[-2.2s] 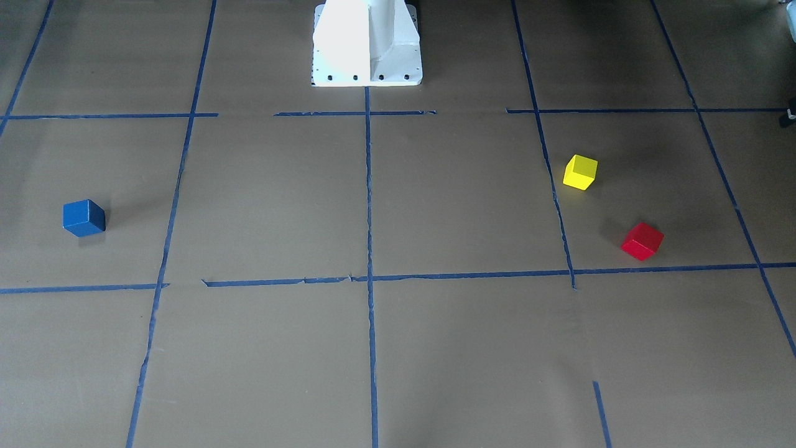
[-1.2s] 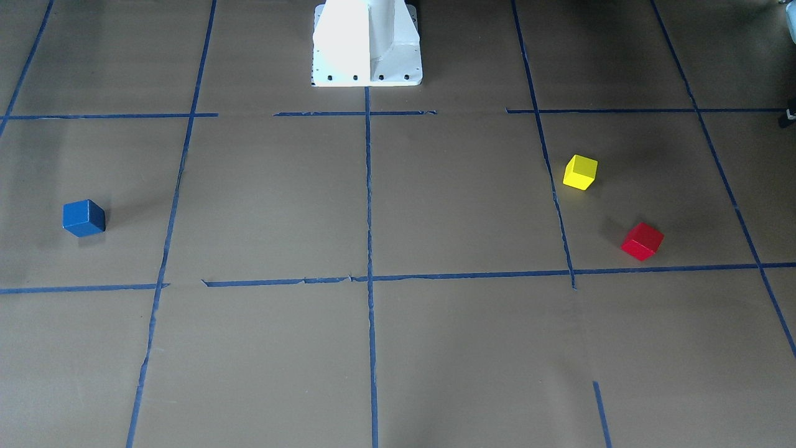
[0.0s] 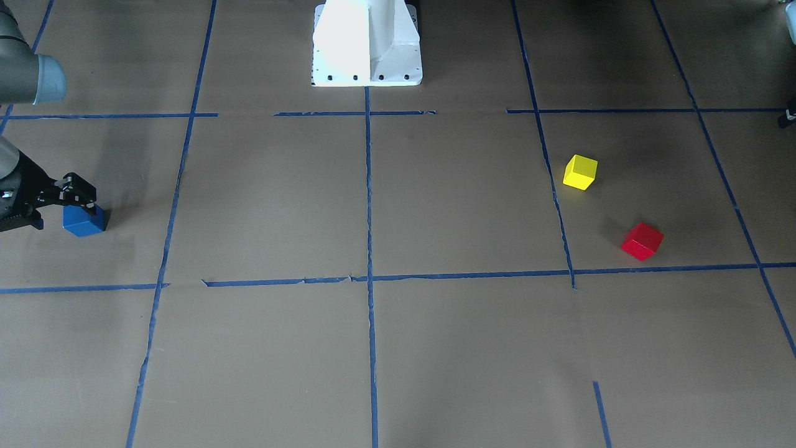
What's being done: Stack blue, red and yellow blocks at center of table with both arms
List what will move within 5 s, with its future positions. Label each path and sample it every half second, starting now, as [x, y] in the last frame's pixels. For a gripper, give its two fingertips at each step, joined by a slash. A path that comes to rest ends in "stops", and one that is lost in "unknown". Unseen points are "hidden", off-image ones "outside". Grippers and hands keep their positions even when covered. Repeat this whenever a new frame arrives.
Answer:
blue block: [85, 218] [85, 218] [98, 218] [137, 218] [176, 219] [226, 220] [294, 224] [359, 228] hidden hidden hidden
robot's right gripper: [93, 213]/[46, 225] [101, 213]/[56, 224] [109, 213]/[67, 224] [107, 216]/[81, 222] [154, 213]/[128, 218] [257, 222]/[231, 225] [341, 232]/[316, 231] [377, 228]/[352, 228] [381, 226]/[356, 226] [387, 229]/[342, 229] [333, 258]/[283, 258]

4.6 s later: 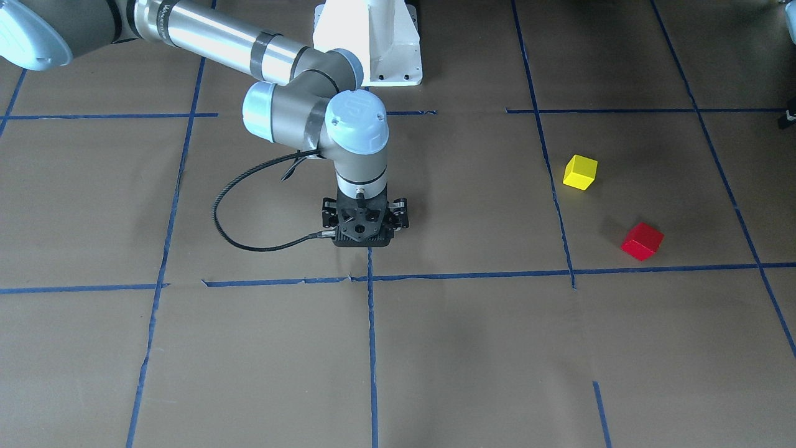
red block: [642, 241] [642, 241] [642, 241] [642, 241] [642, 241] [642, 241] [642, 241] [642, 241] [636, 244] [625, 251] [583, 252]
robot's left gripper: outside/[783, 123] outside/[783, 122] outside/[782, 126] outside/[785, 144] outside/[770, 163] [735, 214]/[690, 188] [686, 243]/[646, 218] [672, 247]/[632, 223] [657, 250]/[622, 230] [644, 261]/[619, 248] [593, 268]/[568, 257]
robot's right gripper: [381, 236]/[335, 236] [298, 265]/[246, 265] [118, 266]/[57, 276] outside outside outside stops

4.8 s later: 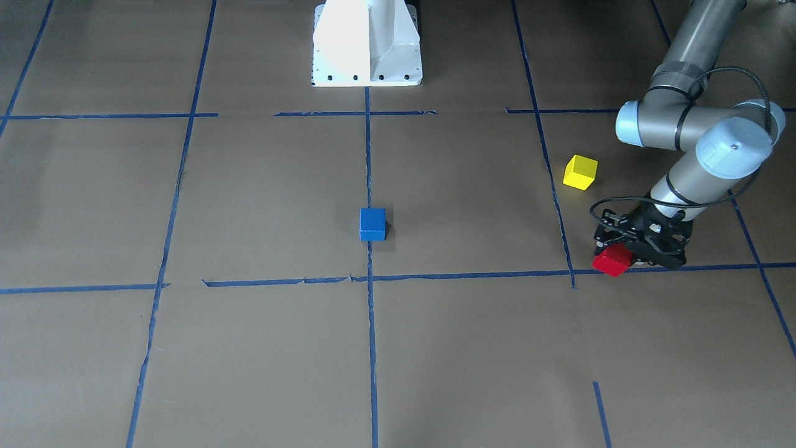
red block: [613, 258] [534, 244] [456, 230] [396, 216] [373, 200] [375, 207] stops
robot's left gripper: [627, 267]/[602, 255] [534, 263]/[509, 254] [444, 240]/[417, 236] [397, 214]/[370, 213] [385, 208]/[359, 207] [387, 213]/[360, 212] [390, 219]/[363, 218] stops

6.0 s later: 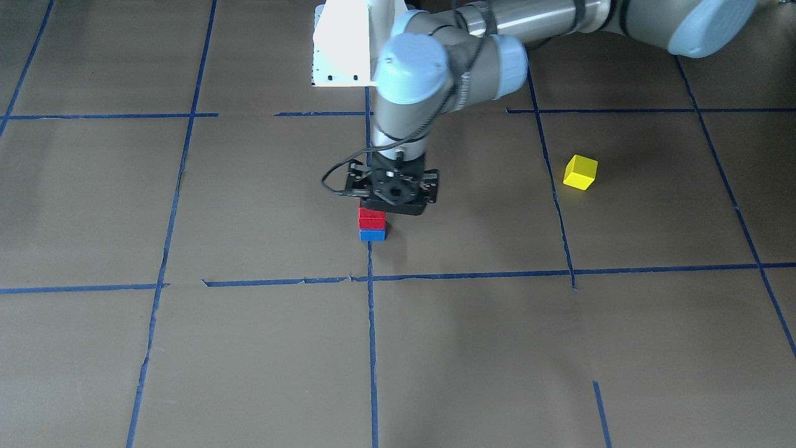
yellow block: [580, 172] [580, 172] [580, 172] [580, 172] [580, 172] [578, 172] [577, 172] [557, 168] [525, 163] [443, 179] [407, 187]
robot's left gripper: [418, 213]/[370, 207] [547, 190]/[500, 176] [627, 170]/[584, 154] [631, 172]/[589, 159] [612, 177]/[571, 167] [602, 182]/[562, 171] [595, 184]/[559, 174] [581, 181]/[558, 174] [537, 173]/[512, 168] [459, 186]/[431, 184] [408, 203]/[378, 201]

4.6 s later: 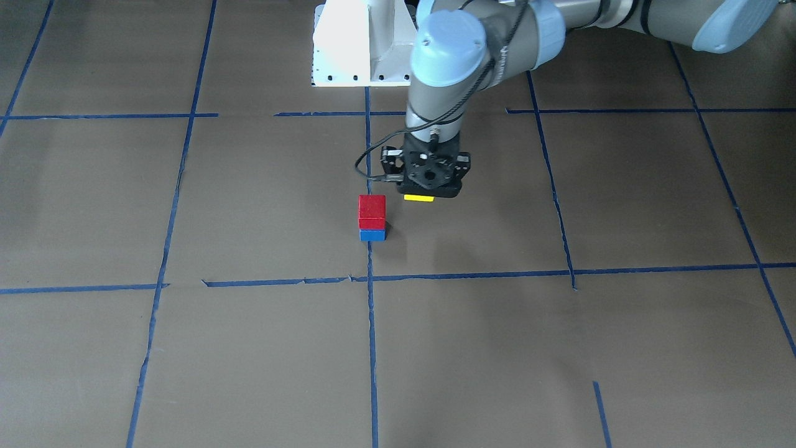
yellow block: [420, 184] [402, 188] [384, 192] [372, 194] hidden hidden hidden [372, 202] [372, 202] [372, 203] hidden
robot's left gripper: [438, 194]/[409, 192] [402, 203]/[373, 201] [389, 206]/[360, 205] [389, 207]/[360, 206] [389, 207]/[361, 207] [386, 209]/[358, 208] [386, 211]/[358, 210] [386, 214]/[358, 213] [386, 214]/[358, 214] [392, 212]/[350, 211] [404, 214]/[353, 212]

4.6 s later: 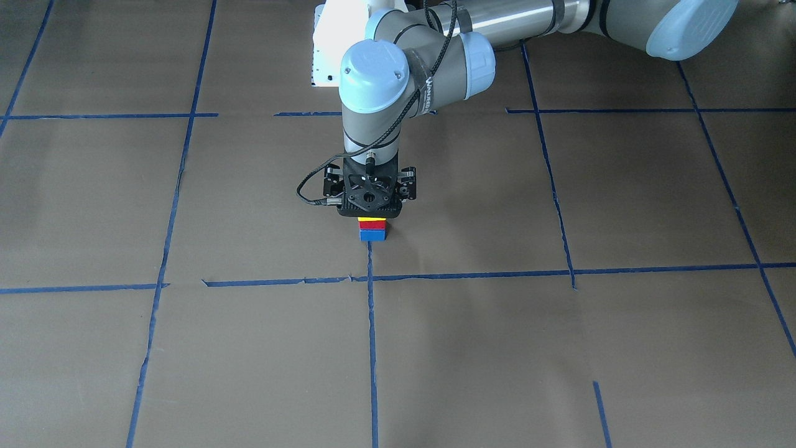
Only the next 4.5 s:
robot's left gripper: [394, 211]/[346, 210] [421, 216]/[369, 214] [568, 216]/[515, 207] [765, 208]/[711, 195] outside outside stops

